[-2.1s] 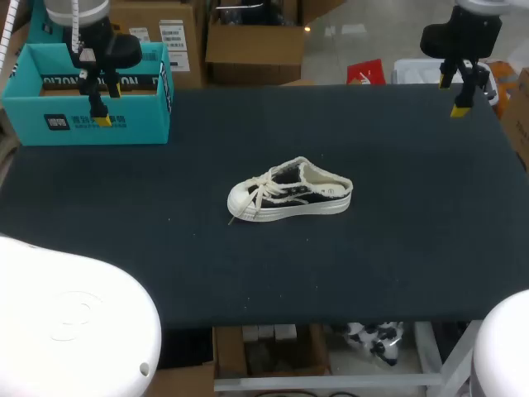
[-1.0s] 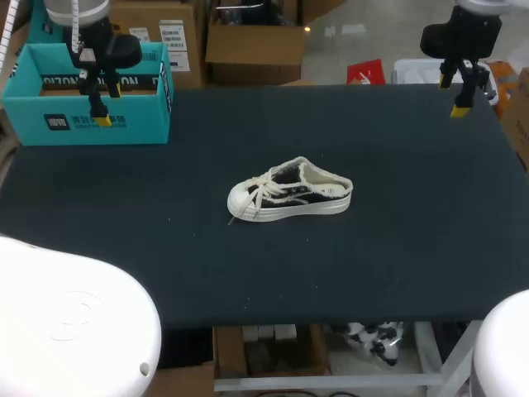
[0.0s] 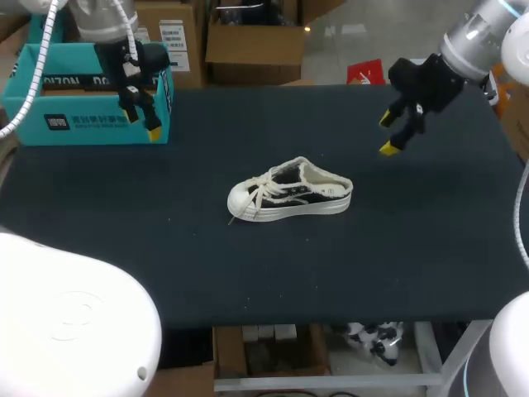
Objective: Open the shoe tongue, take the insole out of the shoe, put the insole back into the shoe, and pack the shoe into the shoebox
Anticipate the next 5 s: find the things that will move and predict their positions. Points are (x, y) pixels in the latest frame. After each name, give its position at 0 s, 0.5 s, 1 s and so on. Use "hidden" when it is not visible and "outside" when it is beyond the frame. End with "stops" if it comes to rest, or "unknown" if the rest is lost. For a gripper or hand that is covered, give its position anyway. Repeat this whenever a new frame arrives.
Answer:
robot's left gripper: (144, 124) (148, 126) (169, 132) (187, 141) (202, 148) (218, 151) (233, 152) (242, 152) (266, 159) (288, 161) (295, 169)
robot's right gripper: (387, 135) (384, 139) (375, 163) (354, 185) (344, 192) (337, 195) (332, 196) stops

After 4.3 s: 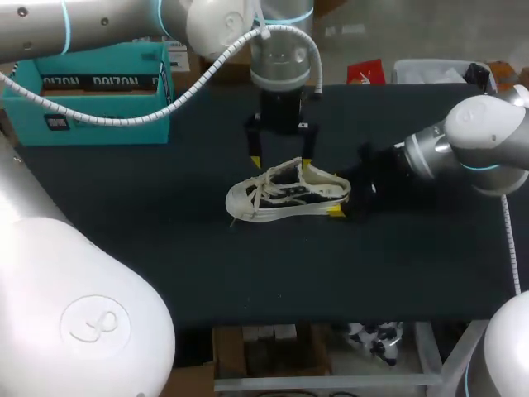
robot's left gripper: (280, 160) (295, 166) (293, 170) (272, 166) (243, 172) (238, 169) (259, 145) (266, 140) (275, 146) (284, 162) (288, 180)

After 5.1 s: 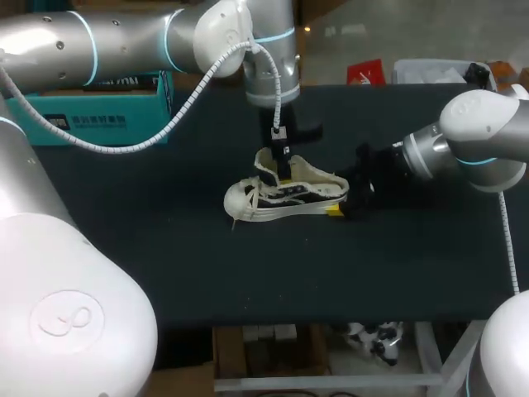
blue and white insole: (288, 195) (288, 196) (288, 197) (288, 197) (288, 197) (289, 196) (289, 194) (289, 193) (289, 192) (294, 187) (307, 175)
robot's left gripper: (287, 182) (290, 195) (288, 202) (288, 204) (290, 201) (293, 197) (293, 188) (293, 186) (294, 186) (303, 179) (310, 169)

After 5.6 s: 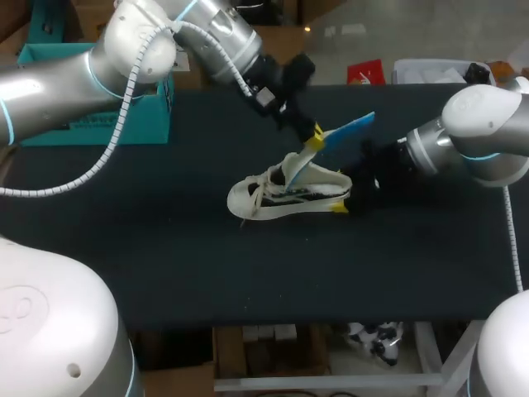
blue and white insole: (321, 150) (311, 136) (263, 133) (222, 148) (205, 156) (205, 154) (208, 146) (228, 118) (236, 111) (245, 113) (251, 117)
robot's left gripper: (319, 137) (307, 126) (257, 124) (214, 138) (199, 146) (197, 148) (201, 136) (223, 108) (233, 98) (241, 100) (248, 105)
robot's right gripper: (336, 193) (357, 175) (337, 149) (311, 152) (302, 161) (298, 164) (297, 163) (297, 167) (304, 176) (312, 175) (324, 171)

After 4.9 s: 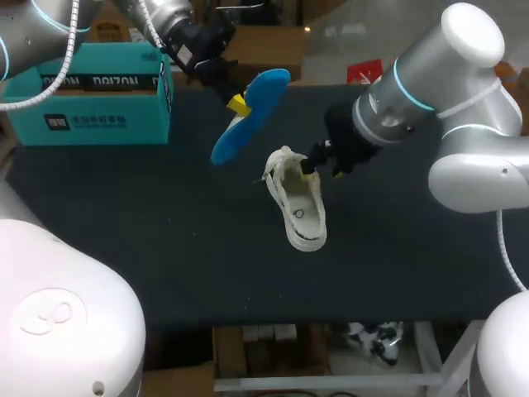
blue and white insole: (250, 117) (251, 120) (264, 140) (266, 134) (272, 122) (280, 133) (285, 163) (292, 181) (298, 190) (307, 198) (312, 201)
robot's left gripper: (248, 104) (249, 107) (262, 127) (265, 130) (268, 112) (276, 116) (282, 151) (289, 167) (297, 175) (305, 183) (309, 186)
robot's right gripper: (322, 173) (333, 172) (350, 173) (362, 172) (364, 173) (368, 174) (353, 180) (334, 184) (323, 196) (320, 199) (320, 200)

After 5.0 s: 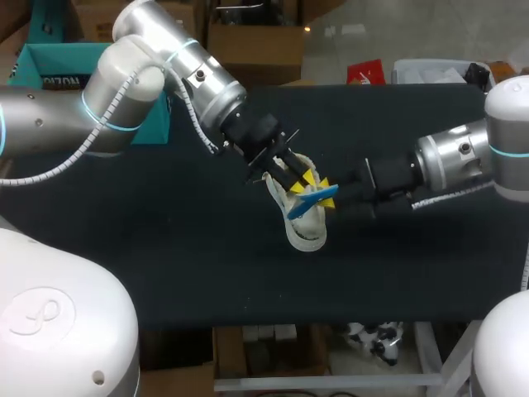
blue and white insole: (312, 201) (316, 198) (321, 200) (325, 206) (324, 205) (324, 203) (323, 200) (323, 199) (323, 203) (314, 201) (312, 196)
robot's left gripper: (309, 186) (306, 187) (283, 167) (264, 151) (264, 147) (261, 154) (258, 161) (270, 181) (282, 196) (291, 193) (292, 194)
robot's right gripper: (320, 200) (321, 198) (329, 203) (330, 206) (328, 204) (328, 199) (330, 202) (332, 203) (331, 205) (323, 203) (321, 204)

